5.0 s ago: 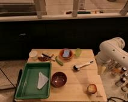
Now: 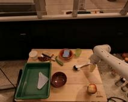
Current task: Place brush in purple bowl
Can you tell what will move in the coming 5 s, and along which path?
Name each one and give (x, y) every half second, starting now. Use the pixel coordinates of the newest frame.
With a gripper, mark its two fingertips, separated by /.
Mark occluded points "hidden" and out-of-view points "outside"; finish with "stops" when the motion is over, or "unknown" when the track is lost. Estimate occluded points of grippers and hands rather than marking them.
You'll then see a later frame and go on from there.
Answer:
robot's right gripper: (91, 71)/(89, 60) (91, 71)/(89, 61) (91, 71)/(89, 61) (91, 72)/(89, 61) (91, 72)/(89, 61) (91, 72)/(89, 61) (92, 72)/(89, 61) (92, 72)/(89, 62) (91, 71)/(89, 63) (92, 69)/(91, 65) (93, 67)/(93, 65)

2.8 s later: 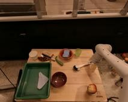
robot's right gripper: (92, 72)/(89, 61) (92, 72)/(89, 62) (91, 71)/(89, 63) (91, 70)/(90, 64) (92, 67)/(92, 66) (94, 65)/(93, 64) (94, 64)/(94, 62) (94, 63)/(93, 61) (92, 62)/(92, 61) (91, 61)/(90, 60) (90, 61)/(90, 60)

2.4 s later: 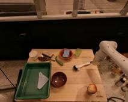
robot's right gripper: (94, 65)/(93, 64) (94, 64)/(94, 63) (93, 63)/(93, 62) (92, 62)/(92, 61) (91, 61)/(90, 60) (90, 61)/(90, 60) (90, 62)/(89, 60) stops

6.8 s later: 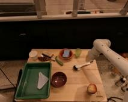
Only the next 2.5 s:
robot's right gripper: (89, 67)/(84, 57) (89, 68)/(83, 57) (89, 69)/(83, 59) (88, 69)/(83, 62) (87, 66)/(86, 64) (87, 65)/(86, 64)

